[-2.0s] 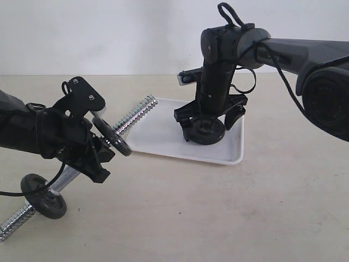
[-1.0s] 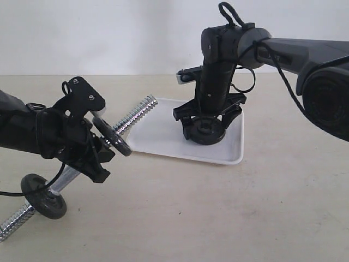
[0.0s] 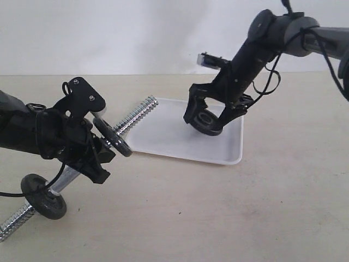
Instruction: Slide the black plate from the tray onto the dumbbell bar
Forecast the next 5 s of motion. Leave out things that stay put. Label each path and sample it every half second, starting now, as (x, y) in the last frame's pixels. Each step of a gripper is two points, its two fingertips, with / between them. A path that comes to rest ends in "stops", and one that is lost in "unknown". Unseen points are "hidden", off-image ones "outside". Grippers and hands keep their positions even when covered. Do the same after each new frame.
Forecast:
black weight plate: (206, 121) (202, 88) (200, 61) (189, 54) (195, 76) (192, 61) (190, 52) (193, 56) (175, 55) (162, 61) (161, 65)
chrome dumbbell bar with plates: (77, 167) (77, 167) (77, 165) (76, 165) (70, 168) (72, 169) (76, 162) (84, 137) (85, 138) stops
robot's left gripper: (102, 149)/(109, 158) (102, 150)/(109, 158) (100, 148)/(107, 156) (97, 147)/(105, 156) (93, 150)/(101, 159) (96, 152)/(103, 161) (100, 150)/(106, 160) (101, 120)/(108, 130) (103, 122)/(110, 133) (104, 123)/(110, 134) (105, 125)/(111, 136)
robot's right gripper: (188, 120)/(217, 124) (187, 81)/(213, 95) (184, 54)/(210, 70) (173, 49)/(201, 62) (180, 75)/(206, 81) (175, 67)/(199, 73) (178, 57)/(201, 58) (180, 59)/(203, 59) (170, 46)/(195, 55) (140, 63)/(168, 69) (146, 64)/(174, 68)

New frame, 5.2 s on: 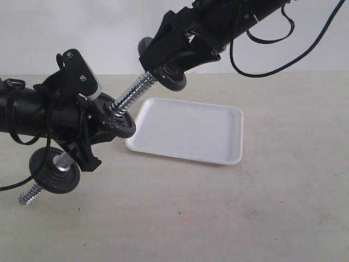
black weight plate: (162, 64) (162, 70) (155, 64) (158, 65) (161, 67) (156, 63) (156, 69) (154, 70) (151, 75) (150, 78) (149, 79)
robot's right gripper: (146, 64)/(174, 68) (146, 70)/(172, 75) (139, 60)/(165, 70) (147, 65)/(175, 73) (146, 64)/(175, 74) (137, 60)/(167, 72) (139, 67)/(169, 76) (136, 68)/(166, 76) (132, 76)/(163, 79) (132, 76)/(163, 79) (131, 79)/(161, 81)

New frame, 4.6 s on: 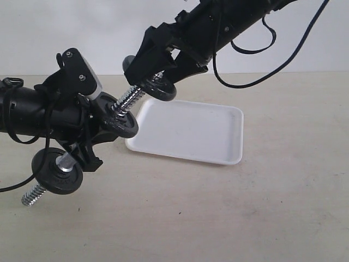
black weight plate: (149, 78) (149, 79) (148, 82) (147, 83) (142, 89) (135, 97) (125, 107) (118, 108) (114, 104) (111, 105) (112, 112)
chrome dumbbell bar with plates: (87, 140) (88, 140) (88, 140) (88, 140) (89, 141) (88, 141) (86, 142) (83, 140) (81, 138) (78, 143) (78, 152)
robot's left gripper: (108, 124)/(115, 135) (108, 124)/(115, 135) (109, 124)/(115, 135) (109, 124)/(115, 135) (109, 124)/(116, 135) (109, 124)/(116, 135) (109, 124)/(115, 135) (108, 125)/(114, 136) (100, 119)/(107, 129) (94, 122)/(103, 130) (98, 128)/(107, 135)
robot's right gripper: (131, 78)/(162, 80) (130, 79)/(161, 82) (130, 82)/(160, 83) (129, 85)/(159, 86) (122, 93)/(151, 96) (122, 93)/(151, 96) (118, 92)/(152, 97) (117, 91)/(152, 97) (145, 97)/(177, 97) (157, 57)/(191, 59) (160, 41)/(196, 44)

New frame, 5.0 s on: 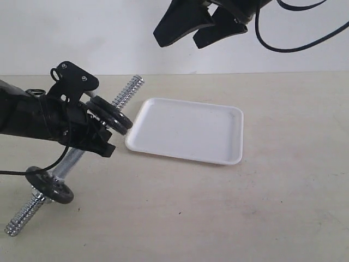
black weight plate: (112, 112) (112, 96) (112, 97) (120, 94) (123, 102) (121, 106) (114, 106) (116, 106) (118, 109) (120, 109) (123, 109)
chrome dumbbell bar with plates: (78, 152) (85, 138) (86, 136) (95, 131) (96, 133) (94, 135) (87, 134) (88, 135) (89, 137) (91, 136) (94, 135)
robot's left gripper: (98, 128)/(107, 135) (102, 113)/(112, 117) (101, 114)/(110, 117) (109, 112)/(118, 115) (110, 119)/(119, 121) (109, 124)/(118, 126) (101, 122)/(110, 125) (103, 123)/(112, 125) (105, 126)/(114, 128) (94, 114)/(125, 118) (96, 116)/(127, 119)
robot's right gripper: (160, 41)/(196, 44) (168, 31)/(207, 33) (169, 30)/(208, 32) (166, 27)/(206, 31) stops

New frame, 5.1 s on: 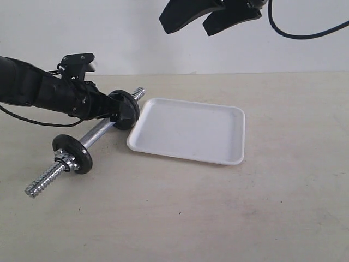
robot's left gripper: (97, 116)/(128, 119) (95, 95)/(127, 99) (85, 56)/(120, 64) (63, 30)/(102, 41) outside outside outside outside outside outside outside
robot's right gripper: (166, 27)/(206, 31) (166, 27)/(206, 31) (167, 21)/(207, 26) outside/(229, 1) outside outside outside outside outside outside (348, 170)/outside

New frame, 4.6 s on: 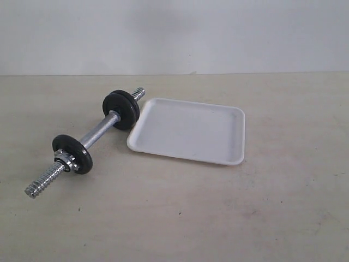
robot's right gripper: outside (344, 176)/outside (348, 170)/outside outside outside outside outside outside outside outside outside

